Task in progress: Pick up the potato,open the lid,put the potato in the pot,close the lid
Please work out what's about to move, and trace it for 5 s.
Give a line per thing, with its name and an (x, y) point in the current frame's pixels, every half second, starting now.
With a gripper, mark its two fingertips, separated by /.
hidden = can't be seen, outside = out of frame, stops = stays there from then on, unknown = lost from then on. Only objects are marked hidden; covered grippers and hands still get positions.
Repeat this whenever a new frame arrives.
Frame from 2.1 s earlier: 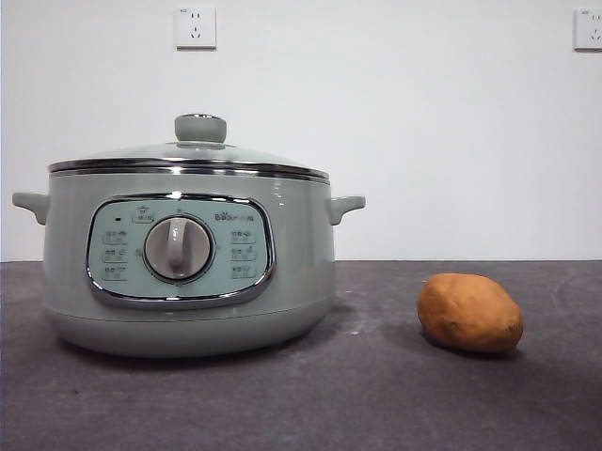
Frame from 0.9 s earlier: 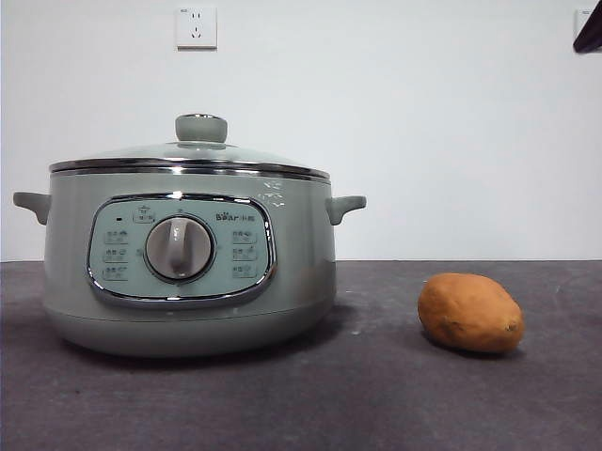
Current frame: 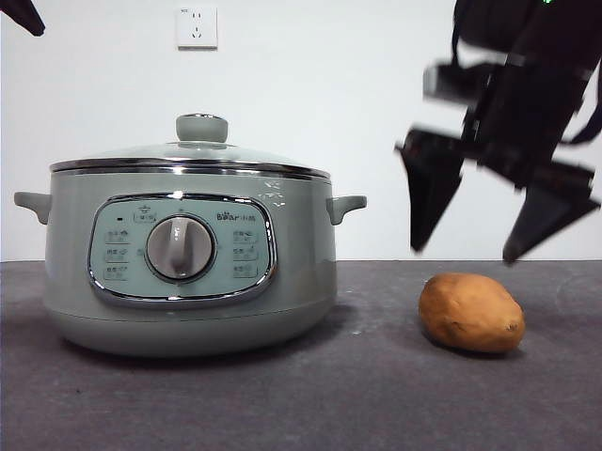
orange-brown potato: (470, 313) (486, 305) (530, 190) (536, 183) (521, 169) hidden hidden hidden hidden hidden hidden
glass pot lid with knob: (191, 153) (191, 153) (191, 153) (190, 151) (176, 118) hidden hidden hidden hidden (172, 102) (190, 146)
left gripper: (38, 36)/(44, 29) (39, 36)/(46, 29) (103, 74)/(151, 29) (180, 129)/(234, 111) (177, 127)/(224, 117) outside outside outside outside (166, 75)/(215, 71) (186, 126)/(233, 124)
right gripper: (417, 252)/(508, 263) (432, 312)/(512, 300) (468, 201)/(560, 190) (471, 193)/(566, 182) (459, 177)/(554, 168) (339, 185)/(425, 180) (195, 244)/(266, 247) (185, 172)/(258, 181) (197, 98)/(268, 112) outside outside

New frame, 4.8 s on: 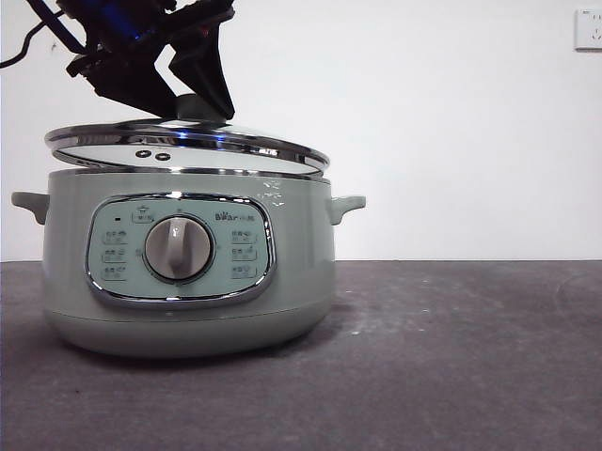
glass pot lid with knob: (188, 143) (194, 150) stops
left gripper: (185, 120)/(231, 118) (188, 136)/(235, 134) (183, 143)/(235, 142) outside outside (24, 20)/(30, 12) outside outside outside outside outside

